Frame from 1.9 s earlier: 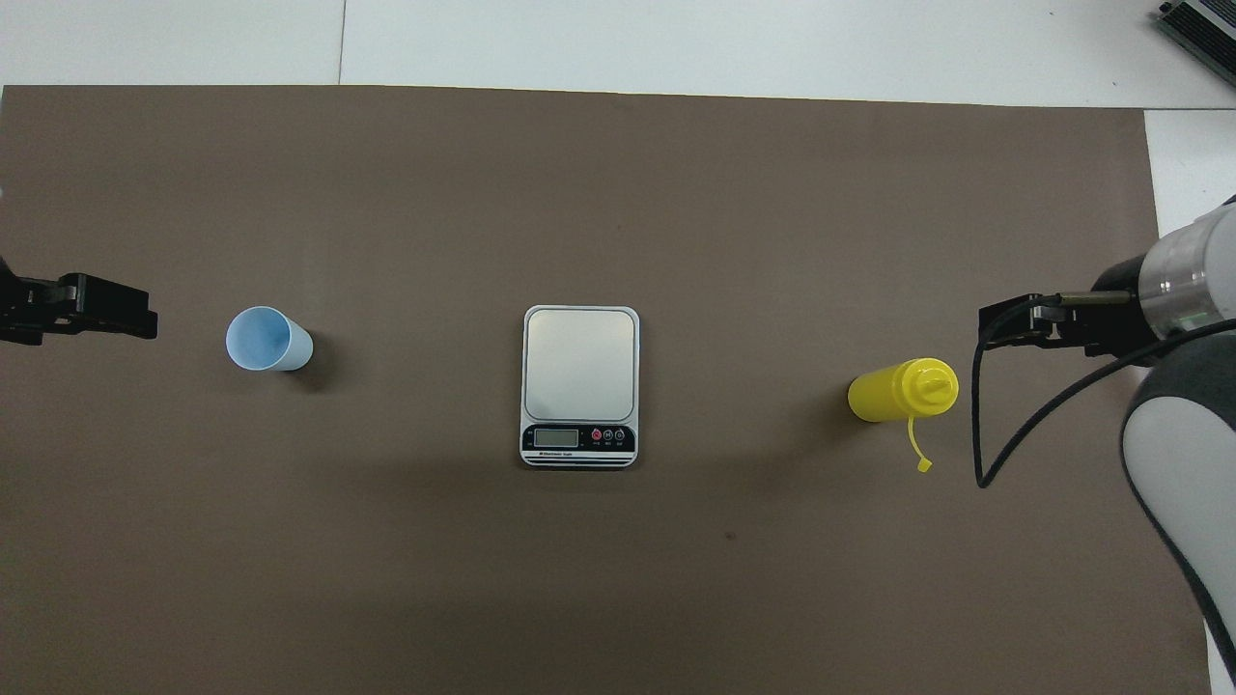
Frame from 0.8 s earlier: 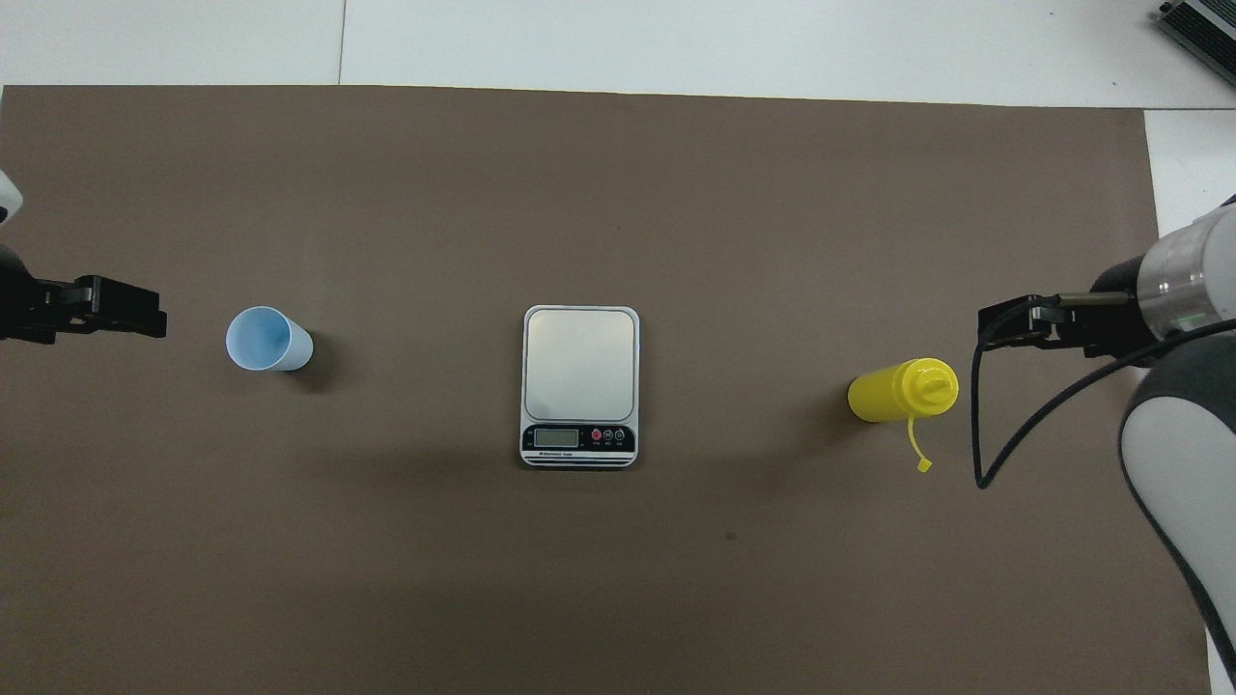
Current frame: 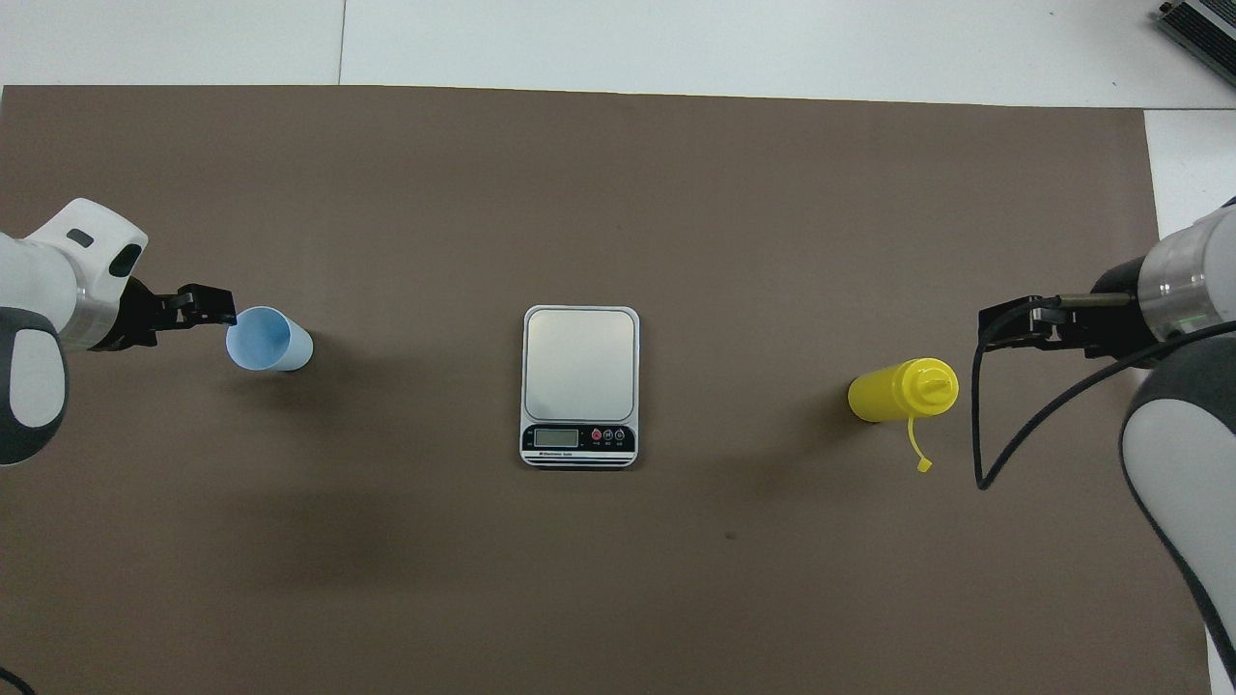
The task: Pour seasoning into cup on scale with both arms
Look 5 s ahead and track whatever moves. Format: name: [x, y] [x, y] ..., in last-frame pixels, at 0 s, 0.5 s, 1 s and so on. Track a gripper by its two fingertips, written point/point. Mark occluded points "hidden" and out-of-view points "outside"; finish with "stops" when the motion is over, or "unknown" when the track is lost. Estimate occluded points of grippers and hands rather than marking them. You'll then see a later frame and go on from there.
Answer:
light blue cup: [268, 340] [268, 340] [268, 340] [267, 332] [246, 290] [311, 282] [449, 302] [552, 336] [578, 344] stops
robot's left gripper: [220, 310]/[145, 329] [250, 324]/[181, 349] [263, 334]/[207, 354] [237, 338]/[235, 339] [200, 294]/[197, 294] [331, 292]/[328, 293] [474, 319]/[471, 319] [534, 344]/[532, 345] [546, 346]/[543, 347] [549, 346]/[543, 347] [537, 315]/[479, 328]

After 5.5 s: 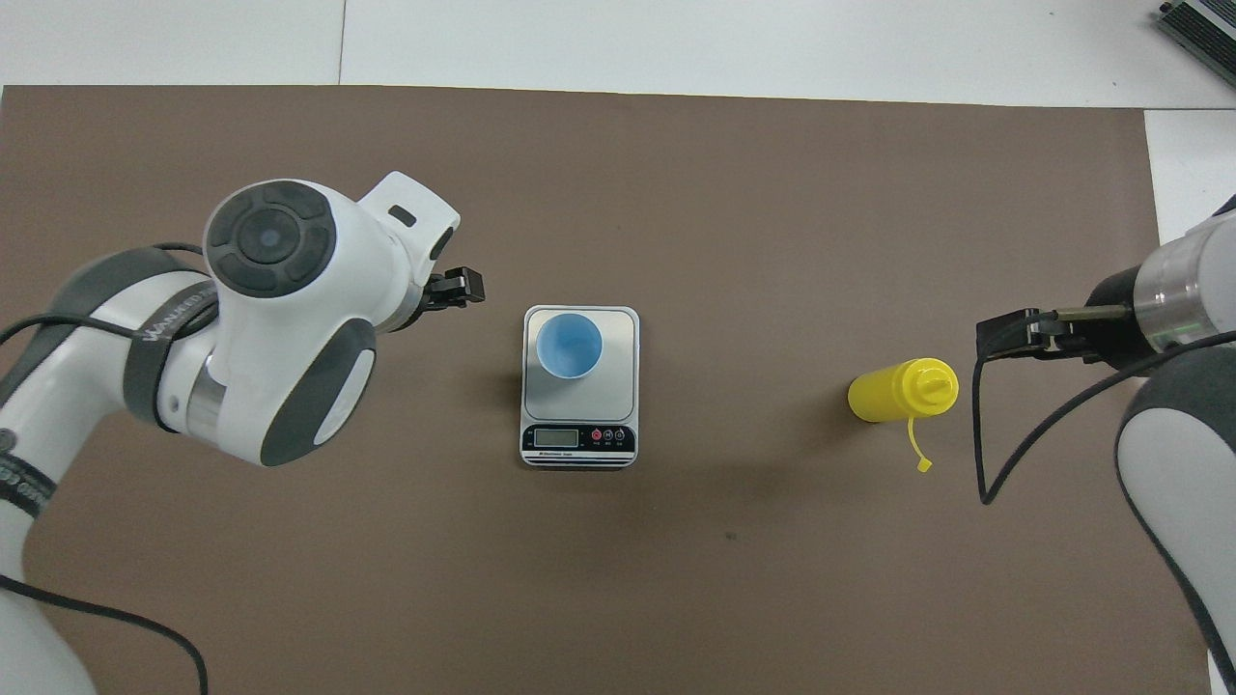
yellow squeeze bottle: [902, 390] [902, 390] [902, 390] [902, 390] [902, 390] [902, 390] [899, 387] [886, 373] [884, 378] [858, 356] [832, 349]
robot's left gripper: [399, 290]/[317, 300] [294, 294]/[204, 298] [200, 311]/[96, 313] [176, 311]/[72, 315] [143, 315]/[35, 316] stops
robot's right gripper: [1087, 350]/[989, 355] [1101, 347]/[1013, 378] [1081, 345]/[1026, 399] [1025, 353]/[995, 414] [986, 365]/[969, 426] [956, 355]/[939, 417] [920, 354]/[904, 415] [885, 348]/[868, 409] [876, 349]/[859, 410] [842, 342]/[827, 383] [770, 326]/[747, 366]

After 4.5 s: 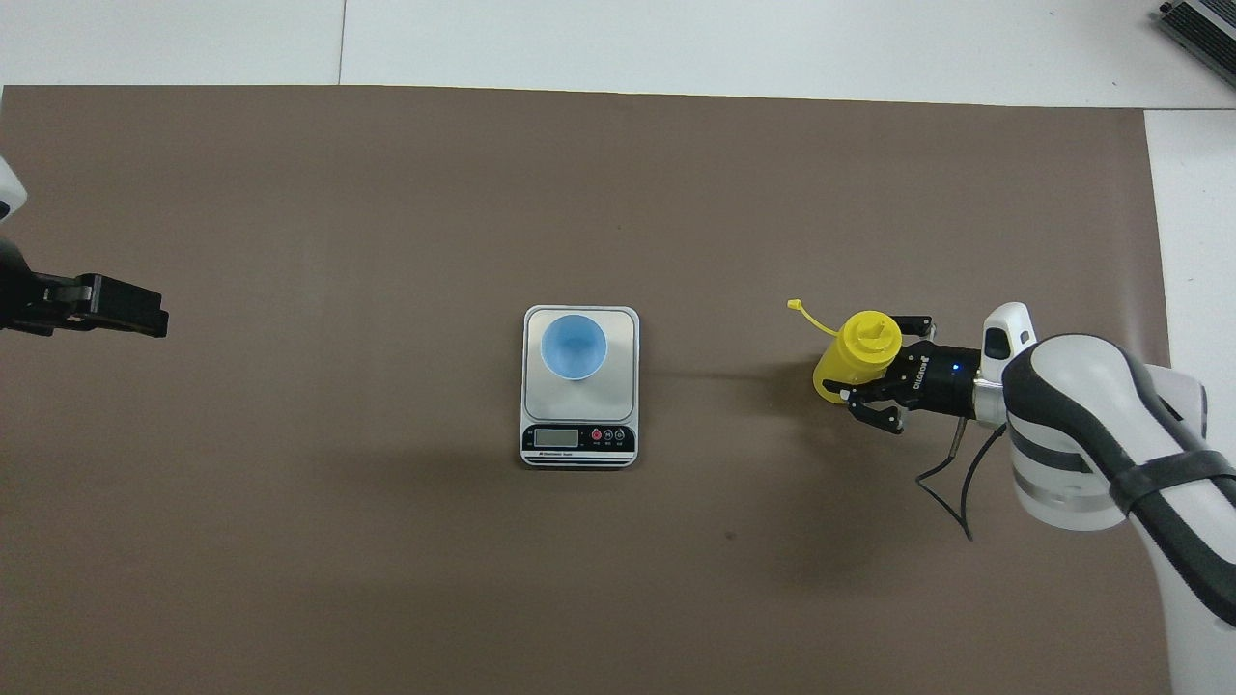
yellow squeeze bottle: [857, 355] [830, 349] [743, 341] [731, 335] [717, 324] [722, 315] [720, 345] [712, 321] [700, 322] stops
robot's right gripper: [841, 341]/[826, 382] [767, 327]/[745, 367] [744, 326]/[726, 367] [761, 308]/[741, 353] [763, 318]/[747, 365] [788, 300]/[771, 350] [744, 318]/[735, 366] [733, 288]/[730, 337] [714, 292]/[717, 340] stops

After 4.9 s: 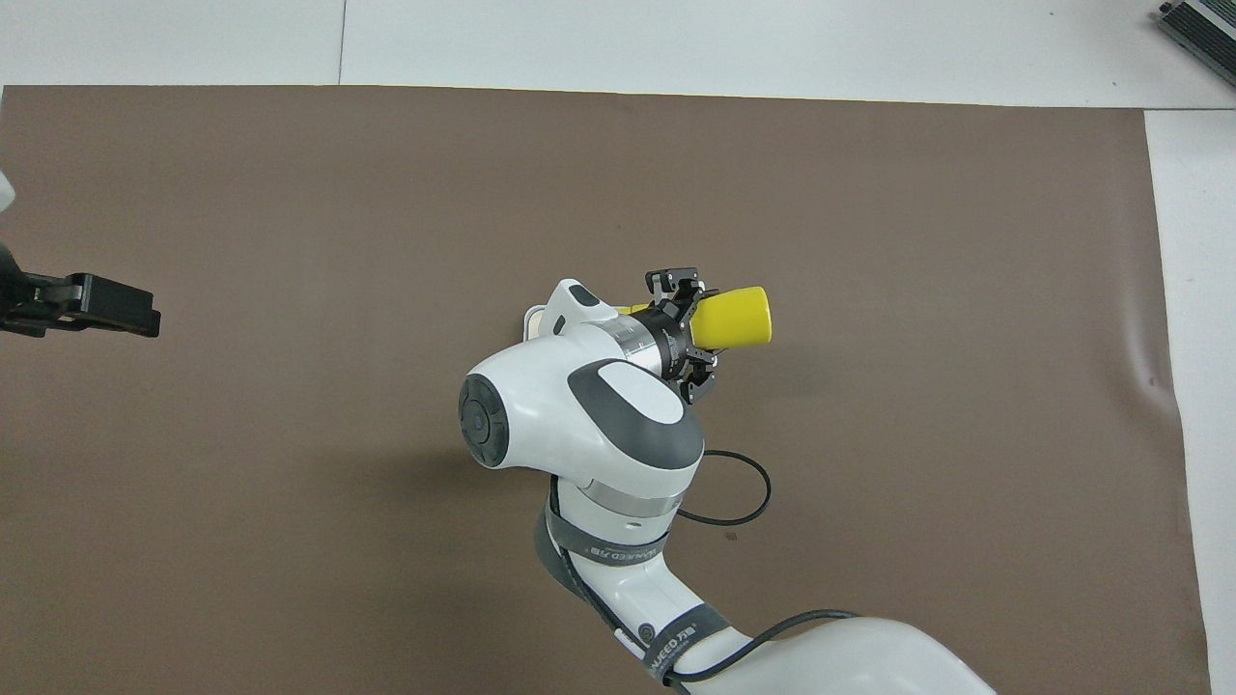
yellow squeeze bottle: [699, 322] [710, 319] [728, 317] [775, 315] [809, 307] [835, 319] [850, 329] [846, 338] [844, 346] [855, 353] [856, 353]
robot's right gripper: [712, 291]/[720, 339] [734, 284]/[736, 333] [784, 290]/[775, 339] [821, 304]/[810, 351] [836, 299]/[826, 345] [842, 308]/[832, 352] [837, 323]/[820, 363] [834, 326]/[814, 369] [847, 315]/[817, 377] [871, 316]/[843, 379] [936, 329]/[916, 397]

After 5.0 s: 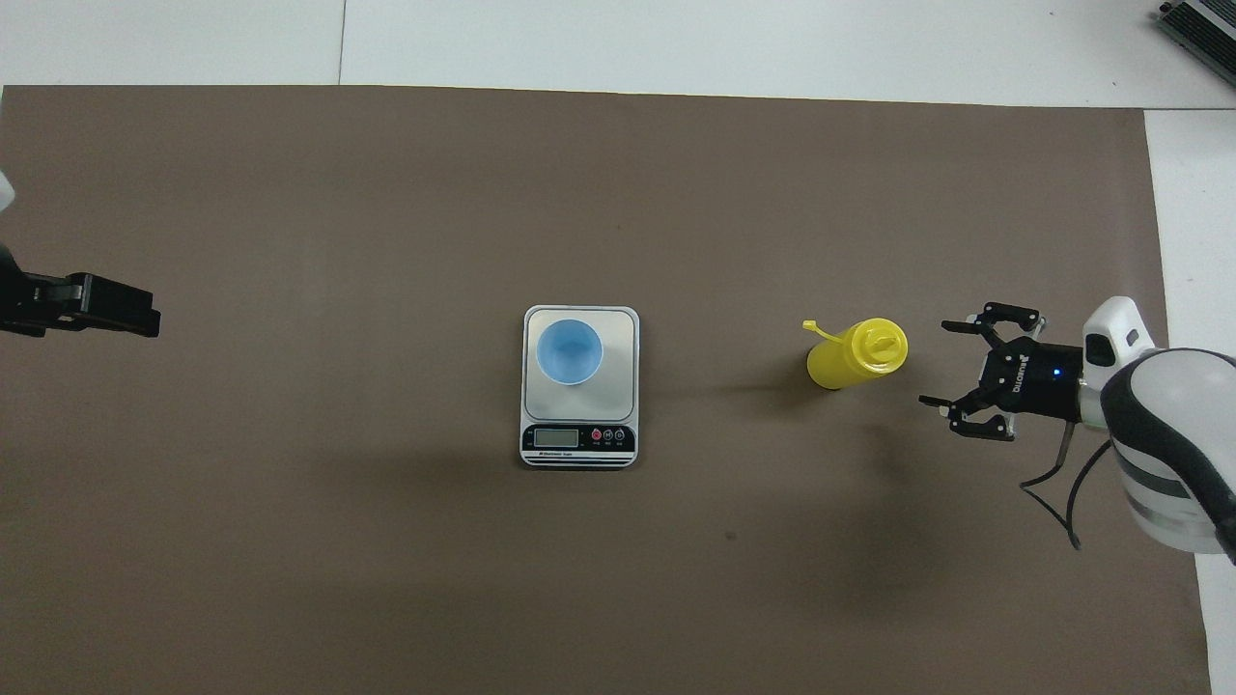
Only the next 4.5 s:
robot's right gripper: [940, 328]/[920, 396] [988, 316]/[966, 390] [999, 325]/[960, 395] [1025, 283]/[961, 348] [1016, 283]/[924, 304] [1048, 342]/[950, 324] [1078, 343]/[979, 336] stops

